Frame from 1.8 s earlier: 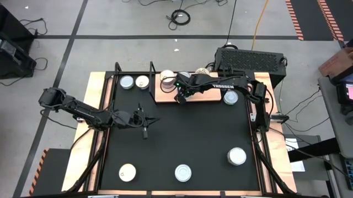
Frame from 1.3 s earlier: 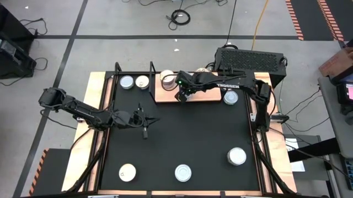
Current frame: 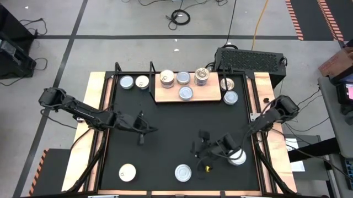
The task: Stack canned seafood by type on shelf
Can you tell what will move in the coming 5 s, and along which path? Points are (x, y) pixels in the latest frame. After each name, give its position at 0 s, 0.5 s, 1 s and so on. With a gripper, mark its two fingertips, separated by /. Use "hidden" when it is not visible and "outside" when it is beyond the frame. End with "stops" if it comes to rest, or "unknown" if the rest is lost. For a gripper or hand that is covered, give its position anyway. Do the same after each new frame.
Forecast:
silver pull-tab can: (142, 82) (142, 82) (142, 82) (142, 82) (142, 82) (139, 84) (137, 90) (140, 103) (151, 112) (163, 106) (166, 95)
left gripper: (158, 128)/(158, 130) (153, 115)/(154, 121) (150, 97)/(152, 105) (145, 87)/(150, 95) (139, 80)/(149, 88) (134, 80)/(145, 88) (132, 86)/(143, 95) (135, 98)/(145, 109) (146, 107)/(155, 119) (159, 102)/(168, 113) (162, 90)/(170, 101)
right gripper: (191, 153)/(191, 150) (193, 155)/(193, 152) (194, 155)/(194, 153) (195, 155)/(195, 153) (196, 156)/(196, 154) (196, 156)/(196, 154) (196, 156)/(196, 154) (196, 156)/(196, 154) (196, 156)/(196, 154) (193, 147)/(194, 145) (188, 128)/(190, 126)

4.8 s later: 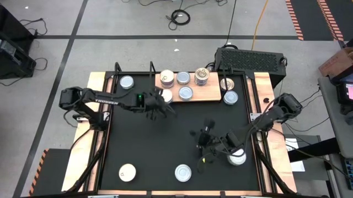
gold pull-tab can: (127, 172) (127, 172) (127, 172) (127, 172) (127, 172) (127, 172) (127, 172) (127, 173) (130, 173) (148, 163) (162, 150)
left gripper: (162, 91)/(170, 102) (162, 89)/(171, 100) (163, 88)/(172, 100) (159, 94)/(168, 109) (152, 106)/(161, 124) (143, 144)/(133, 155) (136, 162)/(122, 168) (135, 168)/(120, 173) (137, 169)/(122, 173) (155, 159)/(140, 165) (168, 145)/(155, 153)
right gripper: (190, 134)/(191, 131) (186, 120)/(188, 118) (184, 119)/(185, 117) (183, 120)/(184, 118) (183, 123)/(184, 120) (182, 125)/(182, 123) (182, 128)/(182, 126) (182, 129)/(182, 127) (182, 129)/(183, 127) (188, 129)/(188, 127) (192, 130)/(193, 128)

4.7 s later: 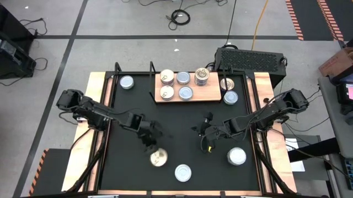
gold pull-tab can: (159, 157) (164, 146) (169, 134) (173, 124) (173, 124) (173, 124) (174, 124) (173, 123) (174, 116) (174, 107) (169, 94)
left gripper: (165, 152)/(152, 160) (169, 140)/(157, 149) (173, 128)/(163, 138) (173, 118)/(167, 130) (166, 120)/(168, 135) (169, 118)/(174, 132) (170, 118)/(174, 132) (169, 117)/(175, 130) (170, 110)/(175, 124) (170, 101)/(176, 114) (165, 89)/(173, 101)

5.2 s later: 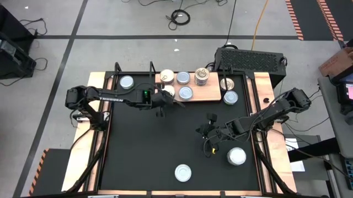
left gripper: (164, 87)/(172, 99) (163, 85)/(172, 97) (161, 88)/(171, 101) (160, 96)/(169, 110) (160, 115)/(164, 123) (162, 130)/(161, 134) (171, 137)/(168, 141) (178, 140)/(177, 144) (183, 138)/(183, 140) (198, 147)/(195, 153) (203, 153)/(197, 161)
right gripper: (195, 131)/(196, 129) (195, 131)/(196, 129) (195, 132)/(195, 130) (194, 134)/(195, 131) (194, 140)/(195, 138) (200, 155)/(200, 152) (213, 143)/(215, 140) (222, 144)/(224, 141) (224, 144)/(226, 141) (226, 149)/(228, 145) (227, 152)/(229, 147)

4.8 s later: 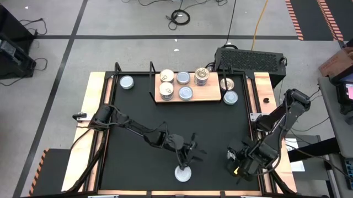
silver can with green-white label: (183, 173) (183, 173) (183, 173) (183, 173) (183, 173) (183, 173) (183, 175) (182, 170) (182, 161) (186, 160) (187, 159)
left gripper: (207, 153)/(202, 161) (198, 154)/(190, 161) (190, 156)/(177, 162) (186, 157)/(171, 163) (187, 159)/(173, 165) (188, 161)/(174, 167) (187, 164)/(175, 169) (187, 163)/(175, 168) (187, 153)/(176, 158) (187, 146)/(176, 153) (186, 151)/(175, 159)
right gripper: (227, 151)/(229, 147) (227, 152)/(229, 147) (226, 153)/(229, 146) (226, 153)/(229, 146) (224, 154)/(228, 146) (223, 155)/(227, 145) (223, 155)/(227, 145) (222, 155)/(227, 145) stops

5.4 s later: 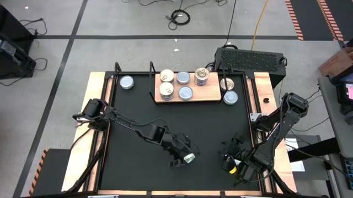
silver can with green-white label: (188, 159) (187, 159) (187, 159) (187, 159) (188, 158) (188, 150) (191, 130) (184, 90) (185, 76) stops
left gripper: (191, 154)/(180, 164) (189, 153)/(184, 165) (187, 153)/(186, 165) (187, 154)/(188, 164) (186, 153)/(189, 163) (187, 145)/(189, 156) (189, 124)/(193, 136) (181, 86)/(188, 96) (182, 73)/(189, 82) stops

